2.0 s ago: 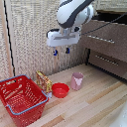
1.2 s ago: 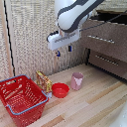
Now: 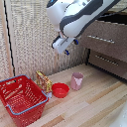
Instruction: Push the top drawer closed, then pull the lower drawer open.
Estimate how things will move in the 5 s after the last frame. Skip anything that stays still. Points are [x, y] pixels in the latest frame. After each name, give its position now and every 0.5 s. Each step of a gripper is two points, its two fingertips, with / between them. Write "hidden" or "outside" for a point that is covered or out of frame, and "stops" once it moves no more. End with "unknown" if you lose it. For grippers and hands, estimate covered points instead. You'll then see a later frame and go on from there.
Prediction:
brown drawer with silver handle: [105, 38] [105, 38] [105, 38] [105, 38] [105, 38] [105, 38] [105, 38] [106, 37] [108, 36] [112, 34] [116, 31]
gripper: [76, 44]/[68, 53] [80, 42]/[73, 52] [83, 38]/[77, 49] [89, 37]/[84, 48] [94, 34]/[91, 46] [98, 35]/[95, 47] [99, 35]/[96, 46] [102, 37]/[101, 42] [104, 36]/[104, 38] [109, 34]/[109, 36] [117, 32]/[117, 34]

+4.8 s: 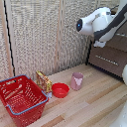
gripper: [114, 33]/[113, 35] [119, 31]/[118, 33] [117, 31]/[115, 33] [114, 31]/[111, 38] [114, 32]/[109, 43] [110, 35]/[105, 46] [110, 44]/[105, 54] [109, 52]/[104, 61] [111, 58]/[105, 67] [111, 58]/[105, 66] [109, 60]/[103, 68]

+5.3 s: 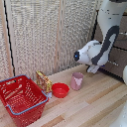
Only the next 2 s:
brown drawer with silver handle: [109, 60] [109, 60] [107, 62] [103, 63] [101, 64]
gripper: [109, 59]/[105, 65] [109, 60]/[108, 61] [104, 61]/[103, 62] [97, 63]/[96, 65] [95, 61]/[92, 64]

